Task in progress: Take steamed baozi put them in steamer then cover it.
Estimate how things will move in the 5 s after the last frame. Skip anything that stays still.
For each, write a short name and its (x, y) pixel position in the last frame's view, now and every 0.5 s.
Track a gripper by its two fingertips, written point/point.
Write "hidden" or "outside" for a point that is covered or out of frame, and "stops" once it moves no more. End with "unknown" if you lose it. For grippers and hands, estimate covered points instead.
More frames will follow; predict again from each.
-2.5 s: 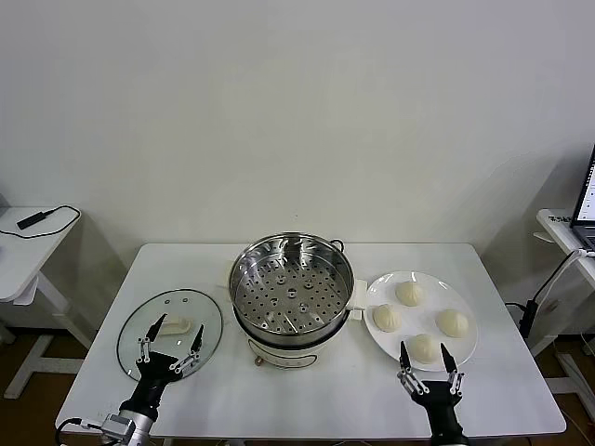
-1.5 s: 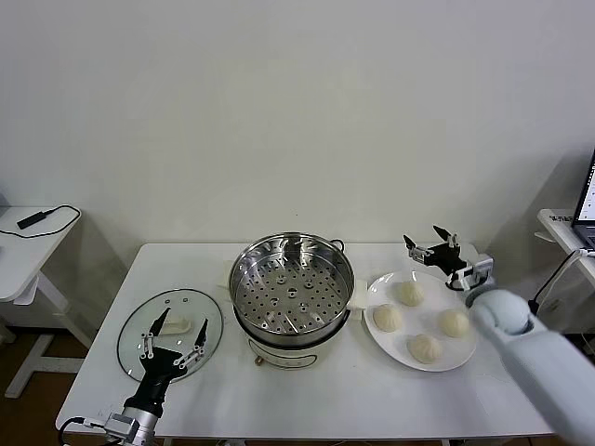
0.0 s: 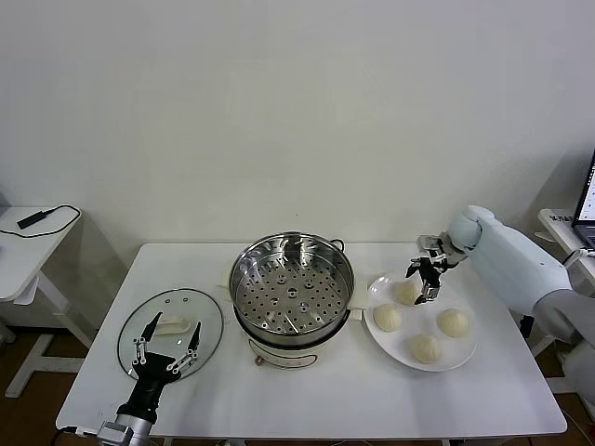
white baozi: (410, 293) (410, 293) (405, 270) (357, 230) (309, 242) (296, 263) stops
robot's right gripper: (411, 275)/(420, 303) (411, 278)/(419, 301) (396, 245)/(409, 268) (334, 211)/(357, 229) (294, 241)/(320, 252) (284, 258)/(310, 265) (280, 257)/(313, 265) (336, 223)/(363, 247) (393, 253)/(406, 283) (387, 287)/(397, 316) (385, 299)/(395, 328)

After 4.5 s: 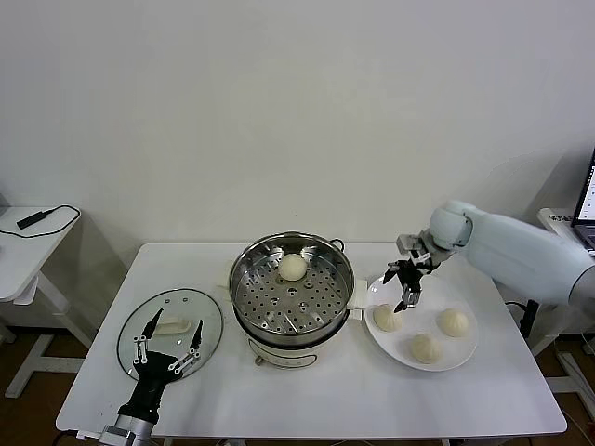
white baozi: (387, 317) (387, 316) (387, 315) (385, 281) (343, 249) (290, 268) (265, 284) (259, 295) stops
robot's left gripper: (160, 308)/(202, 318) (159, 309)/(201, 320) (159, 308)/(201, 319) (163, 304)/(204, 316) (167, 300)/(209, 312) (166, 298)/(208, 311) (164, 298)/(207, 310) (161, 298)/(204, 310) (169, 295)/(211, 308) stops
robot's right gripper: (387, 287)/(397, 316) (385, 299)/(395, 328) (386, 301)/(394, 324) (384, 261)/(394, 284) (320, 234)/(332, 258) (271, 259)/(282, 282) (260, 278)/(270, 301) (259, 274)/(273, 306) (337, 249)/(353, 282) (411, 281)/(425, 315) (421, 318)/(435, 351)

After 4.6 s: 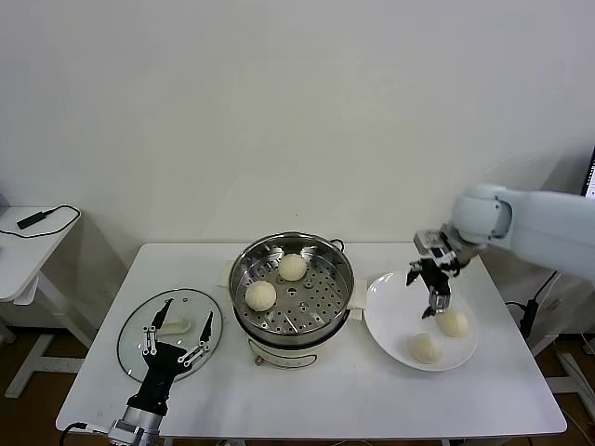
white baozi: (425, 348) (425, 348) (425, 347) (423, 342) (421, 337) (390, 299) (332, 281) (315, 291) (308, 309) (303, 320) (302, 320)
robot's right gripper: (415, 290)/(429, 324) (422, 321)/(436, 354) (423, 328)/(436, 361) (425, 331)/(436, 360) (421, 323)/(432, 349) (381, 255)/(401, 278) (314, 265)/(344, 277) (291, 300)/(322, 300) (291, 319)/(321, 314) (289, 301)/(326, 297) (351, 239)/(380, 263)

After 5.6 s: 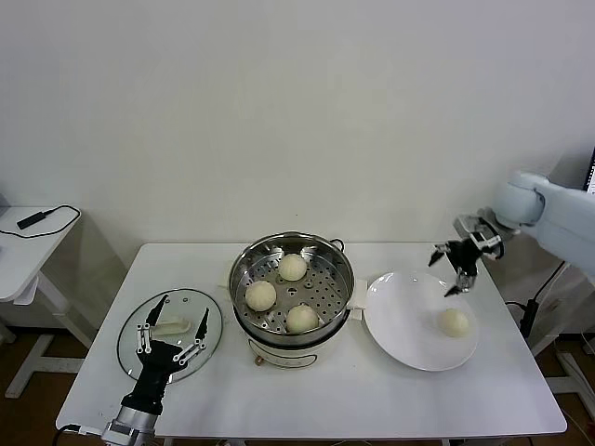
white baozi: (453, 322) (453, 322) (453, 322) (453, 322) (438, 294) (399, 281) (352, 276) (330, 276) (328, 281) (325, 285) (324, 287)
robot's right gripper: (437, 268)/(451, 300) (451, 295)/(462, 326) (452, 304)/(462, 334) (453, 308)/(460, 332) (441, 281)/(449, 305) (375, 241)/(387, 266) (337, 254)/(349, 278) (326, 263)/(337, 286) (324, 269)/(335, 292) (327, 268)/(341, 295) (310, 256)/(324, 288)

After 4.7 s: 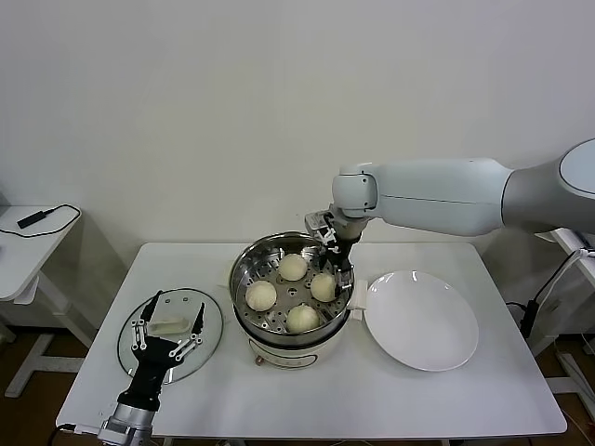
glass lid with white handle: (170, 336) (170, 336) (170, 336) (170, 336) (170, 336) (170, 336) (170, 336) (170, 336) (170, 336) (168, 335) (159, 321)
robot's left gripper: (158, 289)/(203, 301) (158, 281)/(203, 294) (161, 269)/(205, 284) (158, 273)/(198, 290) (156, 298)/(179, 319) (155, 306)/(171, 327) (157, 302)/(170, 323) (159, 294)/(172, 315) (164, 292)/(173, 307) (167, 301)/(169, 305) (154, 289)/(157, 292)
robot's right gripper: (325, 265)/(340, 294) (282, 227)/(291, 263) (325, 137)/(297, 169) (425, 179)/(384, 185) (468, 254)/(428, 251) (469, 279)/(429, 275) (471, 287)/(431, 282) (469, 288)/(429, 283) (469, 286)/(428, 282) (466, 282)/(426, 278) (461, 280)/(421, 277)

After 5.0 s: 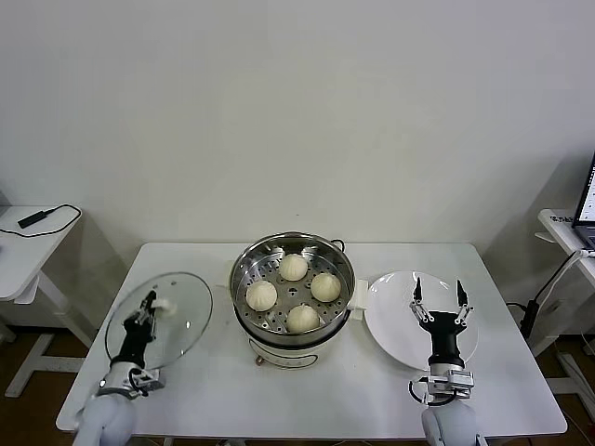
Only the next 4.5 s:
glass lid with white handle: (159, 321) (179, 277) (231, 261) (279, 266) (289, 273) (291, 279) (292, 283) stops
robot's left gripper: (154, 289)/(157, 292) (148, 236)/(152, 240) (216, 216)/(219, 220) (275, 224)/(277, 228) (289, 229)/(290, 233) (293, 237)/(294, 241) (297, 242)/(297, 246) (297, 245)/(297, 249) (296, 238)/(297, 254) (293, 240)/(295, 266)

